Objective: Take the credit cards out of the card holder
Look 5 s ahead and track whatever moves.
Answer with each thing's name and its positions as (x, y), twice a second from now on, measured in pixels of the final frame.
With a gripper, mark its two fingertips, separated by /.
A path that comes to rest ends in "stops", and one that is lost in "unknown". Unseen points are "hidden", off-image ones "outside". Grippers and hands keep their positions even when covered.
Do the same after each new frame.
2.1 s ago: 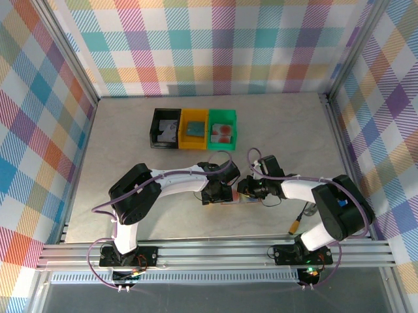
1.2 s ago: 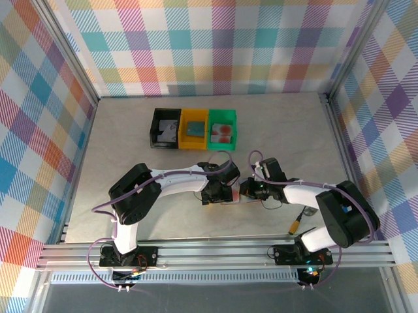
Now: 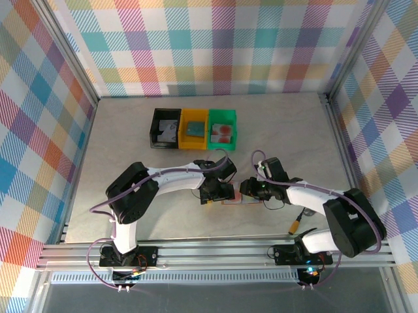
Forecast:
robot's left gripper: (211, 201)/(229, 198) (210, 201)/(228, 199) (210, 200)/(227, 198) (210, 200)/(227, 198) (209, 202)/(224, 200) (209, 199)/(226, 198) (195, 195)/(212, 195) stops
robot's right gripper: (240, 190)/(244, 192) (239, 191)/(243, 192) (239, 190)/(242, 191) (238, 189)/(242, 191) (235, 189)/(238, 190) (236, 189)/(239, 190) (236, 189)/(239, 190) (235, 189)/(237, 190) stops

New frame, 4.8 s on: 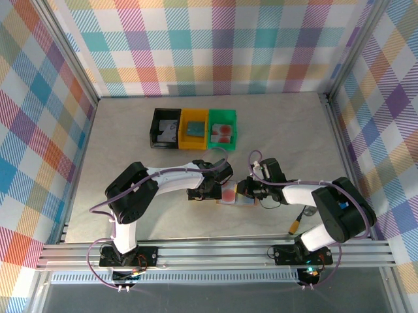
red and white credit card: (229, 192) (231, 193) (234, 194) (238, 195) (242, 195) (240, 195) (231, 196) (227, 197) stops
robot's left gripper: (196, 197)/(214, 197) (197, 197)/(214, 197) (197, 197)/(214, 197) (196, 197)/(214, 197) (196, 197)/(214, 196) (199, 195)/(217, 192) (211, 185)/(225, 183) (220, 189)/(230, 187) (224, 190)/(230, 188) stops
robot's right gripper: (235, 190)/(235, 190) (237, 191)/(237, 191) (241, 191)/(241, 191) (244, 192)/(244, 192) (248, 193)/(248, 193) (245, 193)/(245, 193) (238, 193)/(238, 193) (234, 194)/(234, 194) stops

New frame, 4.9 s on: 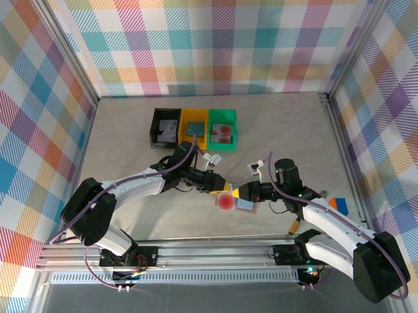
red and white credit card: (226, 198) (226, 195) (225, 187) (225, 176) (227, 170) (229, 168) (231, 168) (232, 169) (233, 168) (234, 166) (233, 155)
robot's left gripper: (227, 190)/(229, 189) (228, 188)/(228, 188) (223, 180)/(223, 180) (220, 170)/(221, 170) (222, 163)/(222, 163) (224, 161)/(224, 161) (225, 162)/(225, 162) (225, 164)/(225, 164) (226, 167)/(226, 163) (222, 168)/(223, 161) (210, 164)/(217, 156)
robot's right gripper: (233, 194)/(233, 194) (233, 193)/(233, 193) (233, 185)/(239, 185) (237, 179)/(243, 182) (234, 175)/(239, 180) (233, 172)/(237, 176) (234, 173)/(236, 174) (235, 173)/(235, 173) (236, 173)/(236, 173) (238, 170)/(238, 170) (238, 159)/(238, 159)

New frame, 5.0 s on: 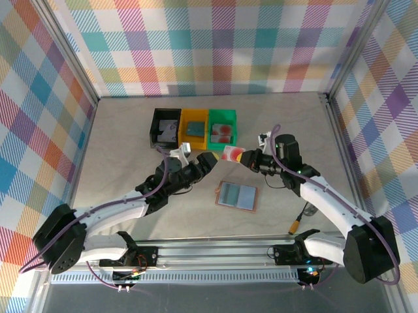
red and white credit card: (233, 155) (228, 143) (224, 131) (222, 126) (221, 126) (221, 127) (221, 128) (221, 129) stops
robot's left gripper: (210, 164)/(217, 157) (186, 174)/(202, 166) (180, 176)/(198, 168) (179, 177)/(198, 169) (180, 178)/(199, 171) stops
robot's right gripper: (238, 158)/(238, 158) (231, 144)/(231, 144) (225, 132)/(225, 132) (223, 127)/(223, 127) (222, 129)/(222, 129) (220, 127)/(220, 127) (220, 129)/(220, 129) (219, 129)/(221, 130) (219, 126)/(225, 128) (220, 127)/(225, 128) (224, 122)/(230, 124)

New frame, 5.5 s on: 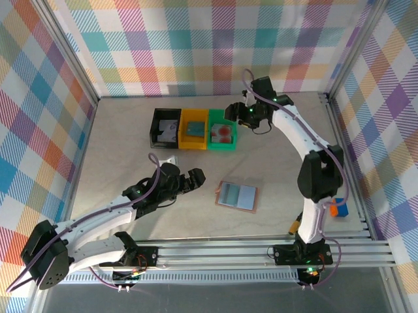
robot's left gripper: (183, 183)/(201, 175) (189, 189)/(208, 181) (205, 191)/(224, 185) (220, 194)/(238, 187) (222, 195)/(240, 189) (222, 196)/(240, 190) (222, 197)/(239, 190) (223, 196)/(240, 190) (223, 197)/(240, 190) (219, 196)/(237, 192) (220, 192)/(238, 187)
robot's right gripper: (226, 118)/(238, 123) (234, 150)/(252, 157) (246, 175)/(265, 184) (249, 183)/(269, 193) (252, 187)/(271, 198) (257, 190)/(267, 196) (256, 194)/(257, 194) stops

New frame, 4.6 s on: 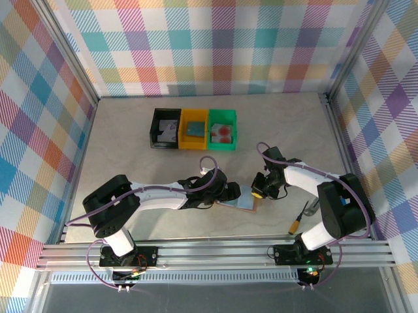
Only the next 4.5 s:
robot's left gripper: (219, 196)/(237, 192) (221, 191)/(239, 186) (222, 197)/(240, 192) (222, 197)/(240, 192) (225, 197)/(243, 193) (221, 200)/(240, 196) (221, 199)/(241, 196) (221, 200)/(240, 198) stops

